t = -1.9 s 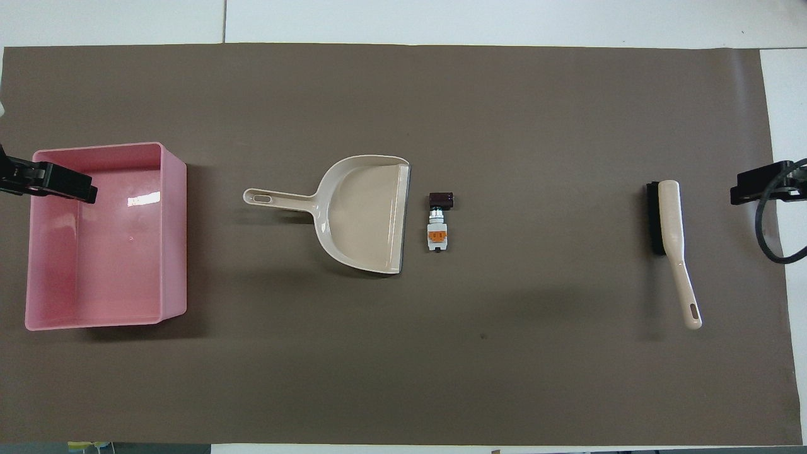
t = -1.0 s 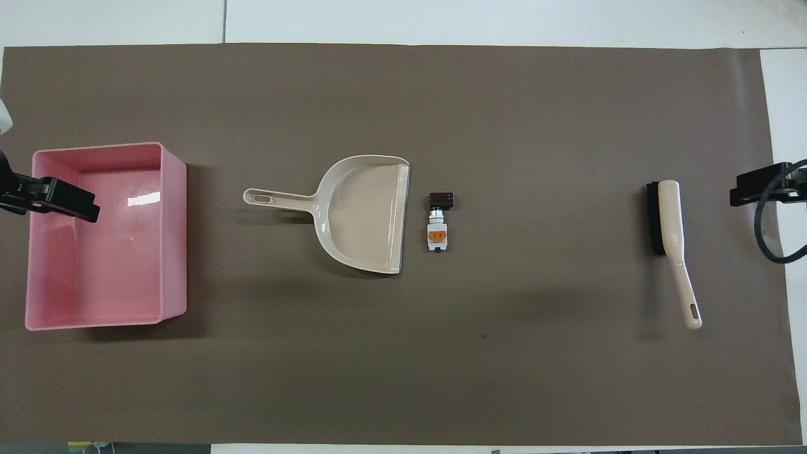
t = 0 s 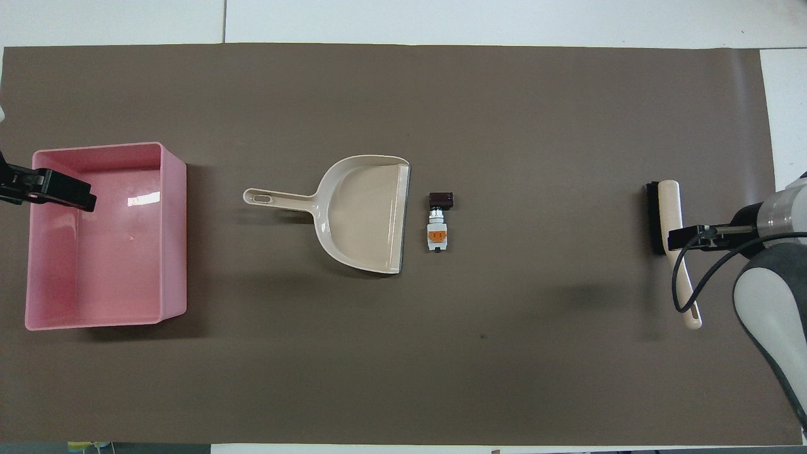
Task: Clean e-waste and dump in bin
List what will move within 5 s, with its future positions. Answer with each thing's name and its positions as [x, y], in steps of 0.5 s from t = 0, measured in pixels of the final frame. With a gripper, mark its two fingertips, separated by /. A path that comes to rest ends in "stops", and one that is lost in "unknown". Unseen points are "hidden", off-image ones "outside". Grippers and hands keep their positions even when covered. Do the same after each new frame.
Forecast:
beige dustpan: [345, 213] [345, 213] [345, 213] [345, 213] [345, 213] [345, 213] [345, 213] [349, 205] [348, 206] [353, 224] [357, 230]
beige hand brush with black bristles: [673, 247] [673, 247] [673, 247] [673, 247] [671, 247] [663, 233] [605, 234] [557, 243] [534, 250] [513, 244] [488, 243]
robot's left gripper: [85, 202]/[17, 196] [111, 212]/[59, 174] [195, 206]/[175, 151] [241, 202]/[232, 154] [278, 206]/[272, 161] [298, 222]/[291, 181] [302, 225]/[296, 184] [299, 213]/[297, 192] [300, 217]/[298, 201] [300, 228]/[299, 211] [306, 233]/[306, 216]
robot's right gripper: [730, 243]/[674, 243] [716, 273]/[667, 275] [702, 284]/[655, 287] [698, 287]/[660, 290] [685, 288]/[672, 289] [687, 276]/[673, 277] [626, 270]/[612, 272] [569, 288]/[556, 291] [559, 291]/[546, 294] [535, 284]/[522, 287] [512, 279]/[500, 283]

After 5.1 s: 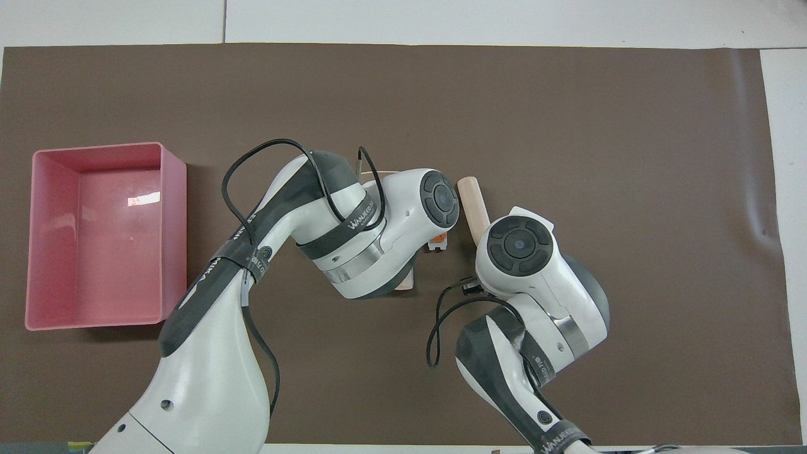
beige dustpan: [357, 231] [357, 231] [357, 231] [357, 231] [353, 229] [344, 224] [301, 205] [206, 186] [111, 182] [43, 201] [22, 210]
beige hand brush with black bristles: [483, 243] [430, 254] [403, 257] [403, 256] [428, 250] [496, 236] [573, 222] [634, 215] [648, 225] [648, 232] [649, 233]
black cylindrical capacitor: hidden hidden hidden hidden hidden hidden [304, 153] [228, 139] [141, 132] [71, 149] [71, 160]
white push-button switch with orange and green sides: [436, 231] hidden hidden hidden hidden hidden [313, 203] [238, 191] [148, 188] [72, 207] [66, 217]
robot's left gripper: [306, 233]/[307, 216] [307, 234]/[308, 217] [307, 234]/[308, 218] [306, 235]/[307, 219] [304, 231]/[305, 215] [301, 227]/[302, 210] [241, 210]/[242, 192] [138, 189]/[137, 170] [34, 185]/[35, 164] outside outside
robot's right gripper: [504, 280]/[491, 283] [446, 289]/[434, 293] [412, 299]/[401, 302] [412, 301]/[401, 304] [443, 307]/[431, 311] [509, 289]/[496, 291] [589, 271]/[574, 273] [664, 257]/[650, 259] [668, 268]/[654, 269] [663, 273]/[650, 274] [668, 275]/[647, 276]

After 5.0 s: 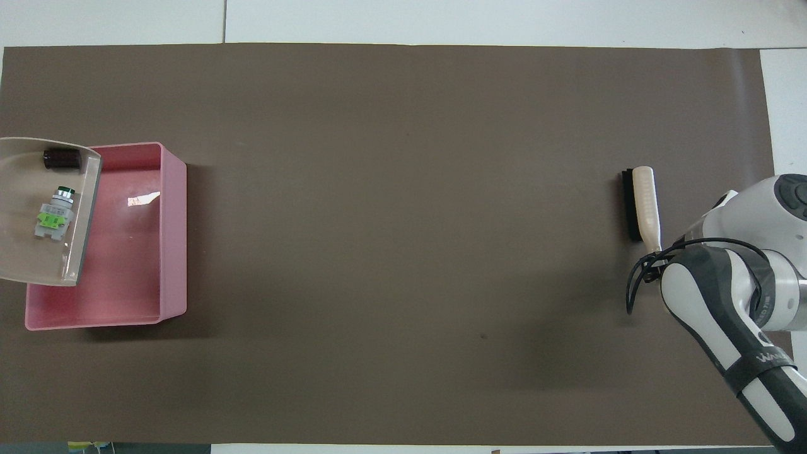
beige dustpan: [23, 209] [18, 216] [18, 220] [95, 206] [238, 211] [327, 222] [375, 234] [394, 241] [386, 241] stops
black cylindrical capacitor: [62, 158] [159, 184] [146, 170] hidden hidden [146, 170] [146, 170] [146, 170] [146, 170] [146, 170] hidden
white push-button switch with orange and green sides: [56, 214] [161, 237] [155, 242] hidden hidden hidden [155, 242] [155, 242] [155, 242] hidden hidden
robot's left gripper: outside outside outside [12, 202]/[16, 178] [187, 203]/[190, 184] [287, 220]/[289, 202] [338, 234]/[339, 217] [351, 244]/[352, 227] [343, 242]/[344, 224] [323, 270]/[310, 226] [264, 263]/[217, 237]
robot's right gripper: [666, 275]/[649, 276] [700, 251]/[649, 255] [729, 201]/[668, 210] outside/[735, 208] outside/[755, 205] outside/[751, 205] outside/[733, 203] [806, 207]/[730, 203] [806, 207]/[730, 202] outside/[743, 202] outside/[744, 202]

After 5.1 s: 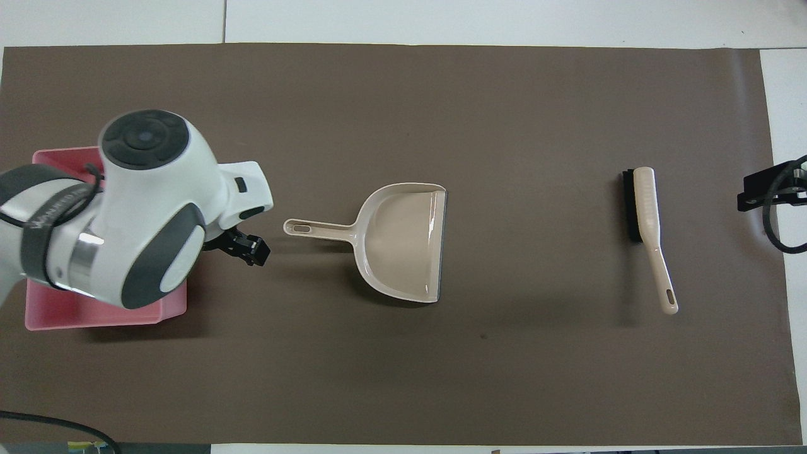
robot's left gripper: [250, 257]/[200, 237] [160, 208]/[101, 207] [75, 185]/[5, 188] [70, 189]/[1, 191] [66, 194]/outside [61, 211]/outside [61, 207]/outside [62, 204]/outside [63, 204]/outside [66, 210]/outside [69, 243]/[1, 240]

